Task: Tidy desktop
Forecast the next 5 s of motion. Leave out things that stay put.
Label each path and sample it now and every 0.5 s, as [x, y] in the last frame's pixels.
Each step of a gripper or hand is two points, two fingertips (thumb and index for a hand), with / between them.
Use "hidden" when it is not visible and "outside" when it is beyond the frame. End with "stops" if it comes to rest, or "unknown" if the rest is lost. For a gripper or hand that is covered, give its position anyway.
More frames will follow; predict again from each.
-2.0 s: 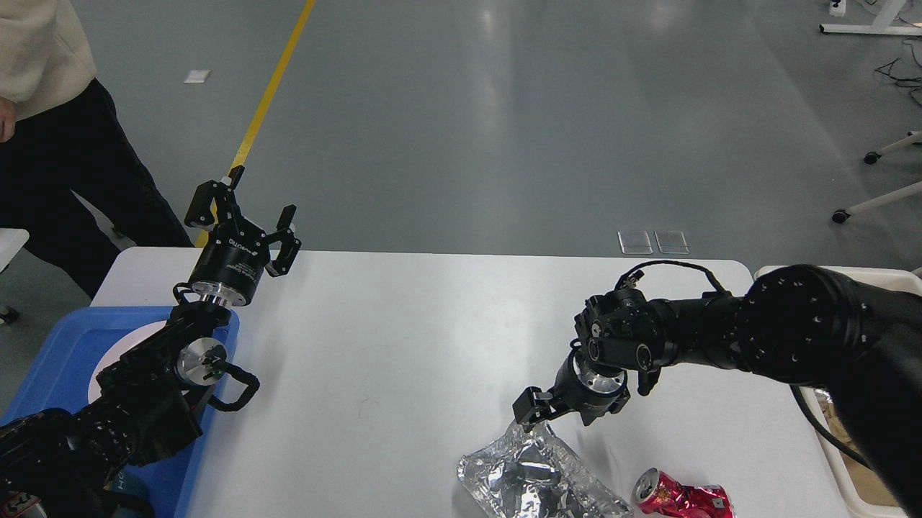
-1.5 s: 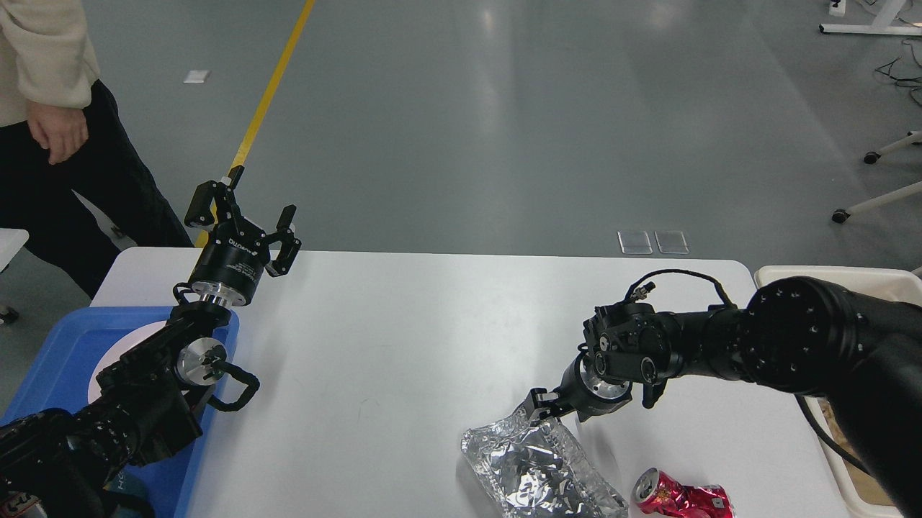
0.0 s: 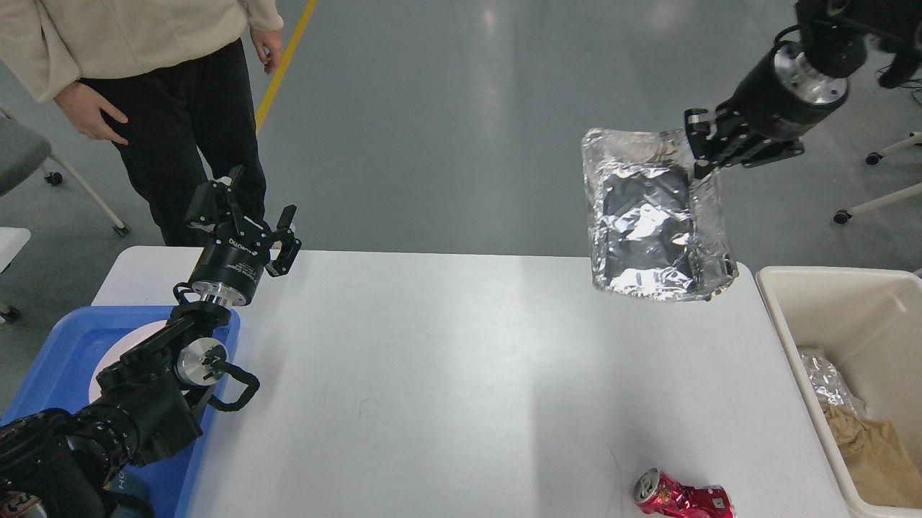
aluminum foil tray: [657, 216] [856, 209] [890, 271] [901, 339] [898, 400] [896, 445] stops
hand on the left: [127, 119]/[127, 144] [181, 133]/[178, 153] [260, 162]/[259, 181] [294, 155]/[293, 172] [304, 108]/[301, 125] [303, 58]/[295, 63] outside outside outside outside outside
hand on the right: [262, 60]/[268, 73] [280, 65]/[283, 77] [340, 73]/[345, 86] [399, 70]/[403, 83] [454, 55]/[452, 66] outside outside outside outside outside outside
robot's right gripper: [697, 173]/[697, 173] outside outside outside outside outside [871, 132]/outside [741, 174]/[810, 188] [750, 296]/[813, 328] [798, 426]/[863, 476] [767, 427]/[823, 483]

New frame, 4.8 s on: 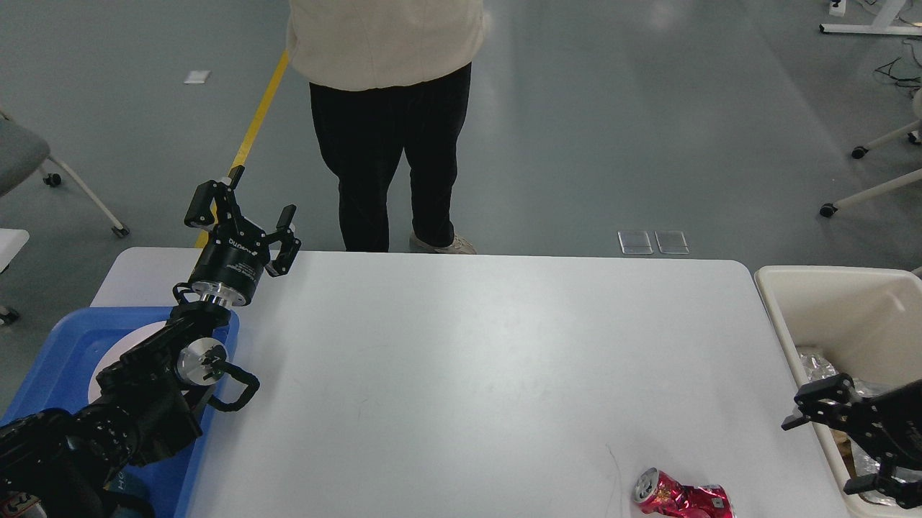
crushed red can: [683, 498] [683, 498] [683, 498] [683, 498] [685, 498] [689, 492] [681, 491] [673, 488] [672, 490] [667, 487] [660, 483]
hand on the left: outside outside outside [167, 115]/[143, 132] [103, 85]/[106, 118] [171, 28]/[181, 48] [197, 36]/[213, 59] [391, 27]/[397, 56] [340, 93]/[339, 112] [312, 121]/[310, 137] [304, 126]/[303, 141]
hand on the right: outside outside outside [431, 62]/[434, 72] [427, 80]/[424, 106] [395, 75]/[383, 112] [379, 73]/[365, 95] [487, 75]/[488, 86] [470, 93]/[470, 106] [453, 102]/[453, 115] [444, 103]/[444, 117]
robot's right gripper: [789, 433]/[847, 490] [734, 449]/[795, 496] [696, 460]/[754, 502] [699, 477]/outside [694, 490]/outside [691, 477]/outside [691, 449]/[734, 507] [721, 441]/[747, 505] [745, 465]/outside [719, 483]/outside [694, 469]/outside

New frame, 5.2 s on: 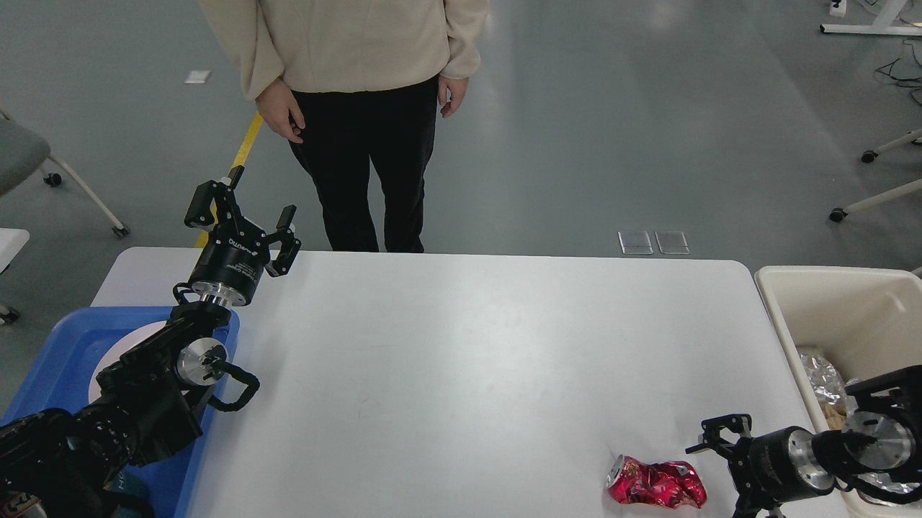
crushed red can: [657, 482] [657, 482] [657, 482] [646, 492] [684, 453] [809, 352] [895, 270] hidden [902, 296] [878, 326] [825, 399]
hand on the left: [303, 127]/[301, 142] [305, 127]/[304, 142] [305, 128]/[303, 144] [307, 129]/[304, 145] [315, 133]/[314, 149] [334, 119]/[327, 144] [340, 130]/[338, 145] [392, 116]/[389, 128] [480, 119]/[476, 127] [577, 141]/[567, 148] [611, 163]/[601, 172]
hand on the right: [442, 102]/[442, 117] [444, 105]/[444, 119] [444, 107]/[444, 121] [447, 108]/[447, 122] [447, 98]/[447, 112] [436, 67]/[439, 77] [456, 52]/[457, 62] [501, 48]/[501, 59] [509, 36]/[506, 46] outside outside
robot's right gripper: [691, 459]/outside [681, 459]/outside [669, 473]/[675, 493] [660, 490]/[660, 490] [694, 444]/[694, 444] [809, 353]/[809, 353] outside outside outside [897, 281]/outside [898, 274]/outside

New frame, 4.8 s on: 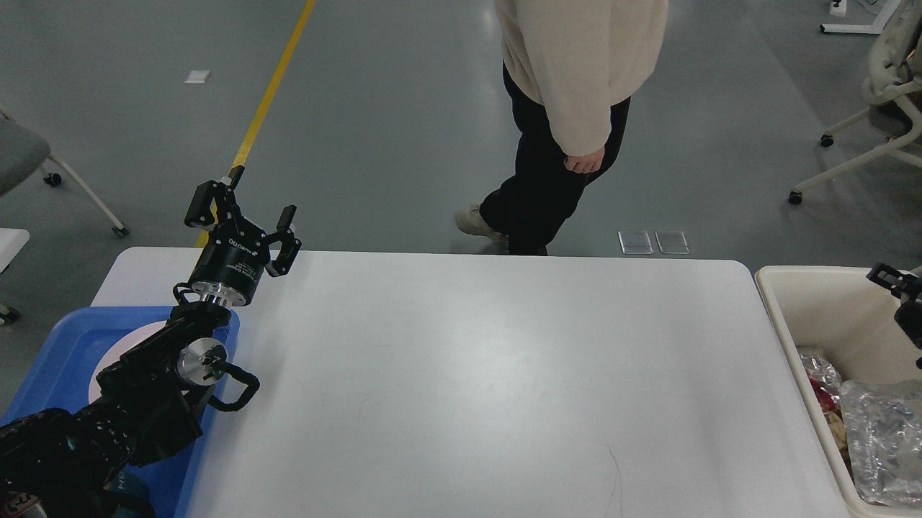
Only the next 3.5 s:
hand on the left: [601, 164]/[591, 173] [630, 161]/[621, 170] [702, 152]/[692, 164] outside outside outside outside outside
robot's right gripper: [899, 277]/outside [876, 277]/outside [816, 218]/[864, 263] [632, 98]/[660, 151] [602, 71]/[595, 134] [651, 116]/[630, 172] [700, 134]/[676, 189] [676, 138]/[653, 193]

